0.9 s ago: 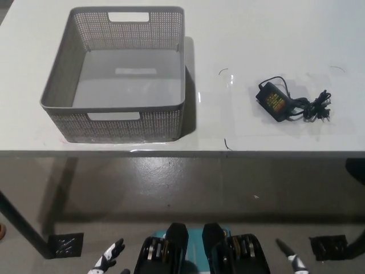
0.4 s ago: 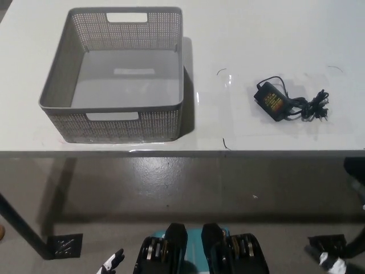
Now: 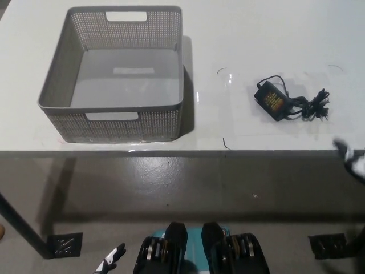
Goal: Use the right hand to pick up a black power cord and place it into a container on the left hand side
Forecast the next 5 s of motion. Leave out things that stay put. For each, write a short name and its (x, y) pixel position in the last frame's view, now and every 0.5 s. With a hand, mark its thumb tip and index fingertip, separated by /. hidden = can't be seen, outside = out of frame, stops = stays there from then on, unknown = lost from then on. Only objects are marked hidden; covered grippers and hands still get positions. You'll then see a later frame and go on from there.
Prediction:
black power cord with adapter: (290, 103) (290, 103) (290, 103) (290, 103) (290, 103) (290, 103) (289, 101) (296, 96) (300, 88) hidden hidden
left robot hand: (127, 273)/(124, 244) (129, 273)/(127, 241) (128, 273)/(126, 244) (129, 273)/(124, 241) (132, 270)/(123, 235) (131, 264)/(122, 228) (129, 258)/(119, 222) (125, 246)/(116, 210) (118, 237)/(109, 200) (117, 235)/(109, 199) (121, 237)/(112, 201)
right robot hand: (335, 141)/(364, 88) (308, 60)/(344, 3) (273, 60)/(298, 15) (258, 78)/(277, 44) (257, 85)/(275, 55) (259, 97)/(278, 69) (256, 108)/(275, 81) (267, 100)/(279, 76) (269, 87)/(281, 63) (251, 17)/(264, 12) outside

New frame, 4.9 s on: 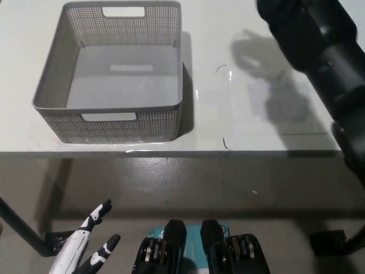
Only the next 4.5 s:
black power cord with adapter: hidden hidden (117, 7) (124, 60) (129, 103) stops
left robot hand: (119, 236)/(109, 200) (131, 242)/(123, 205) (154, 240)/(143, 205) (165, 237)/(155, 199) (174, 236)/(165, 195) (175, 237)/(167, 195) (169, 241)/(159, 202) (140, 229)/(135, 194) (115, 219)/(114, 186) (107, 216)/(107, 184)
right robot hand: outside outside (77, 0)/(91, 0) (97, 4)/(110, 0) (113, 7)/(125, 0) outside outside outside (251, 237)/(270, 190) (242, 249)/(257, 207)

